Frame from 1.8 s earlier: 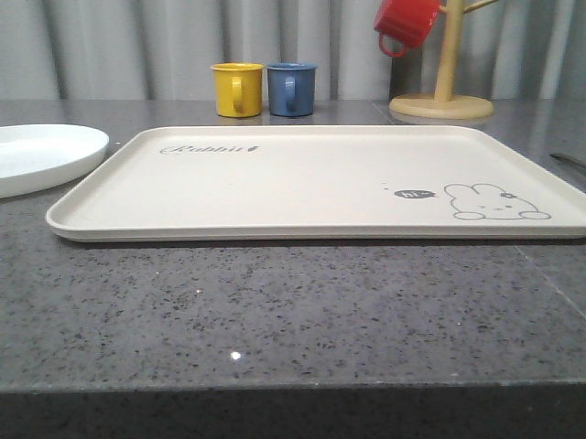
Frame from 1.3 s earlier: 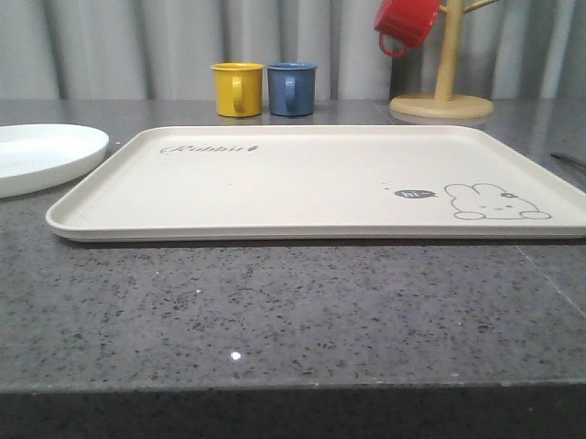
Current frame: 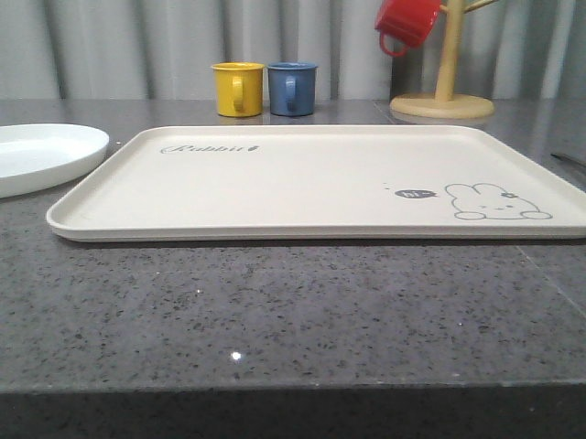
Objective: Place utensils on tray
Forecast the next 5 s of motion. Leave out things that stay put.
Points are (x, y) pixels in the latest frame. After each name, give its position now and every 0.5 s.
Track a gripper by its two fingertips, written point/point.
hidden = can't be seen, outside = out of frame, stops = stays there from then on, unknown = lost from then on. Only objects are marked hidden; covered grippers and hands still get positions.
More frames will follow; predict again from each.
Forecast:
white plate: (11, 159) (11, 159) (11, 159) (14, 159) (23, 128) (121, 120) (220, 159) (241, 177) stops
left gripper: outside outside outside outside outside (116, 107)/(107, 114) (150, 134)/(138, 142) (169, 74)/(136, 86) outside outside outside

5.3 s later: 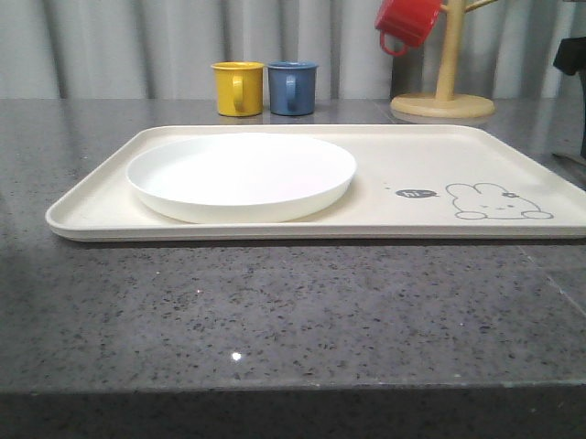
metal fork: (582, 167) (581, 167) (551, 146) (423, 136) (403, 180) stops
pair of metal chopsticks: hidden hidden hidden hidden hidden hidden hidden hidden hidden (575, 137) (483, 159)
right gripper: (584, 160)/(584, 165) (584, 171)/(584, 175) (551, 155)/(553, 158) (399, 133)/(413, 135) (376, 169)/(404, 171) (480, 102)/(525, 94) outside outside outside outside (453, 172)/(473, 177)

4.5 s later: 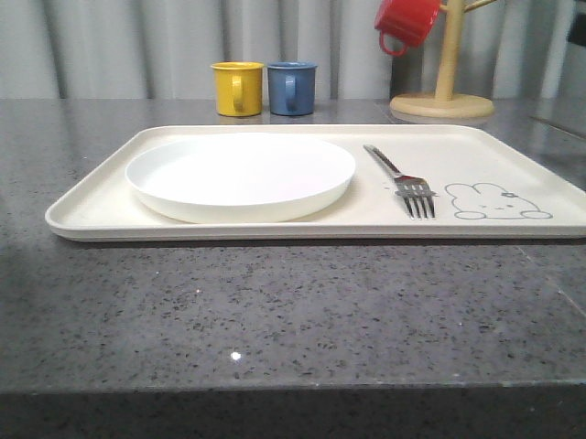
pair of metal chopsticks: (580, 135) (489, 158) (453, 176) (451, 182) stops
metal spoon: hidden hidden hidden hidden hidden hidden hidden hidden (573, 108) (528, 161) (515, 180)
right gripper: outside (453, 172)/(473, 177) (445, 173)/(474, 180) (519, 135)/(554, 134) outside outside outside outside (568, 117)/(581, 122) (512, 161)/(525, 164) (490, 142)/(520, 146)

